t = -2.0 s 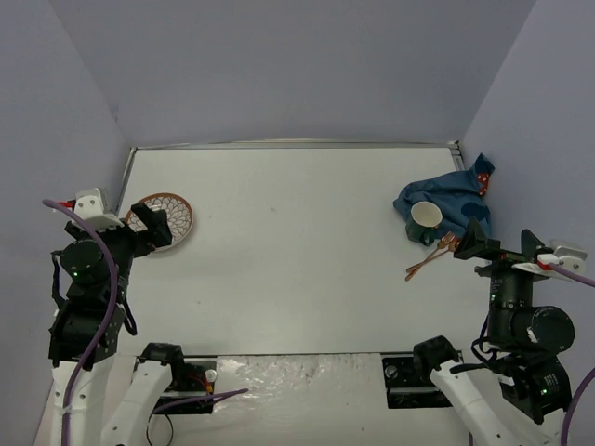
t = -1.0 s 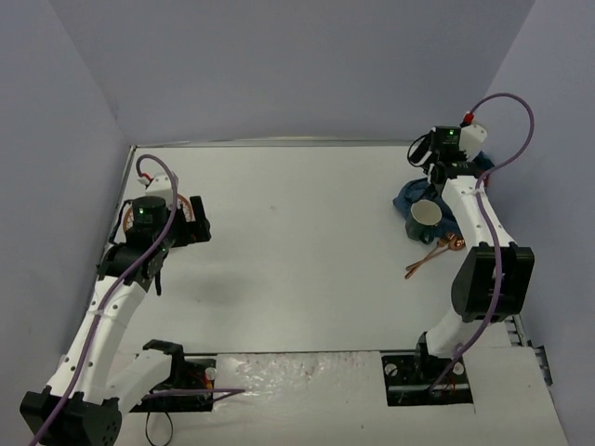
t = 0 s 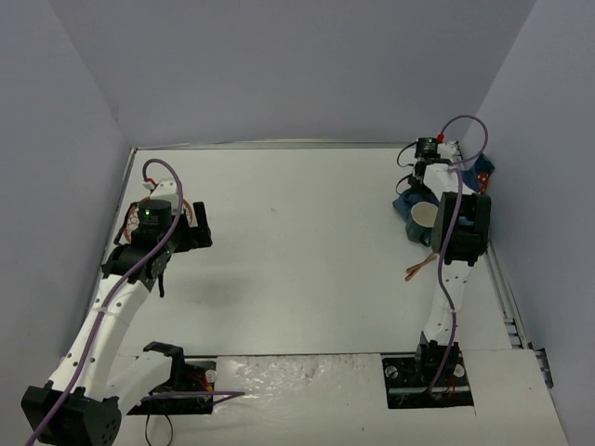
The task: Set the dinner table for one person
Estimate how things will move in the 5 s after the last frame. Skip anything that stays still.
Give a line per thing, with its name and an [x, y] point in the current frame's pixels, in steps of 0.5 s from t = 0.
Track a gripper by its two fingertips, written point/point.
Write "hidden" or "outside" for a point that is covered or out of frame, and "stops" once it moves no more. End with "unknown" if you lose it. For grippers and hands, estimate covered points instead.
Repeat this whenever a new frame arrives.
blue patterned placemat: [448, 197] [384, 178] [259, 250] [263, 268] [264, 269] [264, 269] [264, 269] [265, 264] [269, 237] [269, 247] [258, 253]
robot's left gripper: [171, 235]/[208, 230] [171, 235]/[207, 230] [168, 236]/[205, 230] [171, 260]/[204, 246] [180, 272]/[210, 255] [224, 245]/[251, 234] [244, 255]/[267, 248] [255, 252]/[260, 251] [257, 208]/[258, 208] [244, 265]/[245, 265] [253, 231]/[255, 230]
robot's right gripper: [418, 188]/[422, 190] [376, 165]/[378, 166] [299, 226]/[301, 224] [291, 277]/[311, 261] [276, 245]/[290, 231] [310, 245]/[328, 234] [324, 240]/[346, 230] [326, 242]/[348, 232] [328, 243]/[350, 234] [328, 245]/[350, 236] [327, 247]/[349, 238]

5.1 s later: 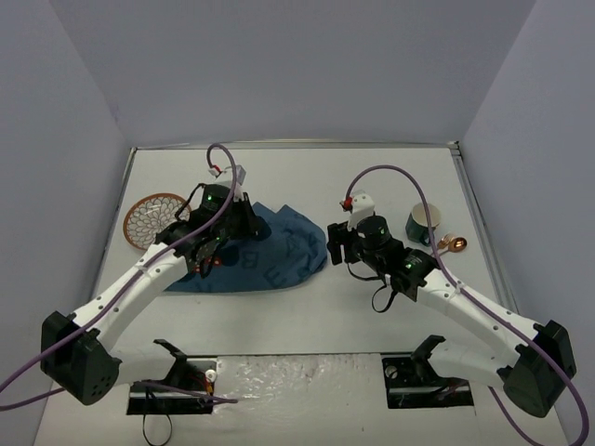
blue patterned placemat: [255, 255] [257, 259] [258, 259] [262, 257] [271, 254] [273, 255] stops
robot's left gripper: [259, 223]/[261, 223] [278, 291]/[289, 296] [216, 263]/[251, 260] [177, 286]/[207, 267] [183, 274]/[209, 253] [190, 255]/[212, 235] [194, 256]/[211, 241] [197, 257]/[203, 251] [200, 255]/[201, 253] [204, 252]/[205, 251] [209, 260]/[210, 258]
robot's right gripper: [329, 244]/[350, 236] [333, 241]/[355, 234] [290, 238]/[309, 227] [280, 251]/[296, 243] [299, 248]/[316, 242] [302, 242]/[322, 234] [307, 236]/[329, 226] [311, 243]/[333, 232] [282, 259]/[299, 240] [247, 299]/[254, 273] [242, 291]/[247, 272]

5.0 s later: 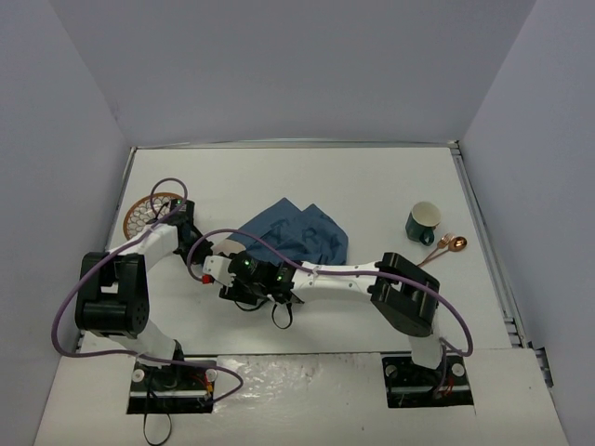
blue patterned placemat: [276, 252] [276, 252] [276, 251] [275, 242] [269, 217] [278, 224] [288, 241] [295, 240] [297, 233] stops
robot's left gripper: [209, 260]/[210, 258] [208, 258]/[209, 257] [208, 259]/[209, 257] [194, 213]/[195, 212] [146, 162]/[147, 160] [126, 170]/[128, 169] [180, 179]/[182, 178] [207, 171]/[208, 170] [198, 161]/[222, 150] [222, 189]/[254, 183] [223, 236]/[252, 228]
robot's right gripper: [242, 291]/[247, 272] [246, 279]/[250, 266] [248, 267]/[249, 265] [296, 195]/[298, 193] [384, 160]/[387, 160] [424, 162]/[427, 162] [396, 166]/[399, 166] [374, 182]/[375, 182] [363, 157]/[382, 160] [354, 179]/[384, 183] [348, 220]/[375, 226]

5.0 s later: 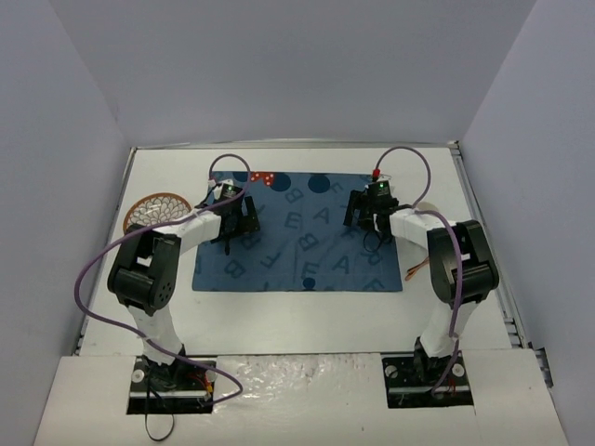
floral plate with brown rim: [158, 222] [158, 222] [158, 222] [158, 222] [158, 222] [158, 222] [158, 222] [159, 221] [162, 216] [180, 213] [248, 183]
robot's left gripper: [222, 236]/[252, 228] [225, 229]/[253, 219] [225, 232]/[254, 222] [219, 250]/[249, 240] [219, 250]/[248, 239] [181, 218]/[208, 198] [145, 265]/[161, 236] [151, 254]/[159, 226] [154, 241]/[155, 239] [154, 237]/[155, 235] [235, 199]/[236, 197]
robot's right gripper: [348, 222]/[376, 228] [348, 206]/[375, 211] [343, 206]/[371, 212] [349, 240]/[375, 251] [363, 250]/[390, 264] [364, 195]/[397, 203] [356, 205]/[388, 206] [356, 211]/[387, 211] [356, 213]/[387, 212] stops

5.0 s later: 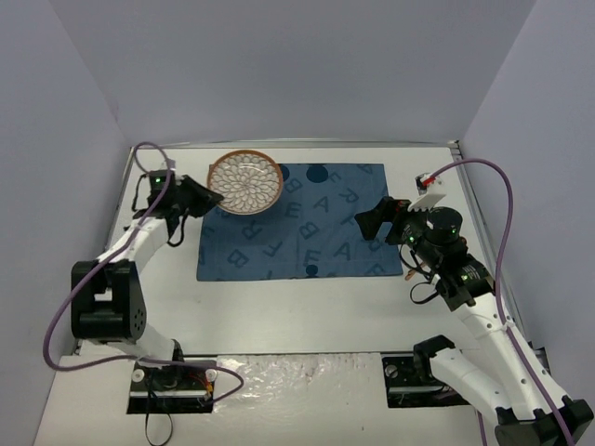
floral plate with brown rim: [244, 182] [295, 199] [303, 203] [302, 207] stops
robot's left gripper: [221, 198]/[223, 196] [271, 209]/[273, 207] [281, 210]/[282, 208] [278, 218]/[280, 216] [278, 218]/[279, 217] [270, 219]/[285, 205] [234, 208]/[262, 195] [194, 231]/[228, 227] [188, 239]/[223, 236] stops
robot's right gripper: [356, 216]/[388, 215] [358, 221]/[390, 221] [359, 224]/[392, 224] [360, 223]/[392, 224] [360, 224]/[392, 224] [365, 222]/[398, 225] [391, 222]/[427, 231] [411, 225]/[445, 235] [411, 229]/[441, 237] [418, 230]/[427, 232] [420, 229]/[425, 230]

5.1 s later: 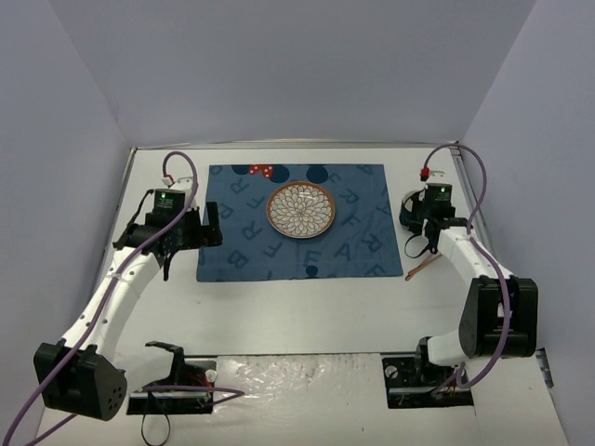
dark green mug: [416, 211] [386, 159] [370, 157] [368, 162] [367, 166] stops
robot's left gripper: [185, 240]/[220, 237] [175, 239]/[211, 234] [162, 239]/[198, 231] [162, 239]/[198, 231] [162, 239]/[198, 231] [163, 239]/[198, 231] [165, 240]/[200, 232] [173, 240]/[208, 233] stops
robot's right gripper: [413, 222]/[419, 222] [384, 168]/[389, 166] [375, 168]/[379, 166] [372, 174]/[376, 172] [371, 177]/[375, 175] [367, 173]/[384, 167] [415, 169]/[445, 178] [430, 243]/[452, 258] [441, 250]/[454, 263] [440, 252]/[449, 261] [445, 256]/[447, 257]

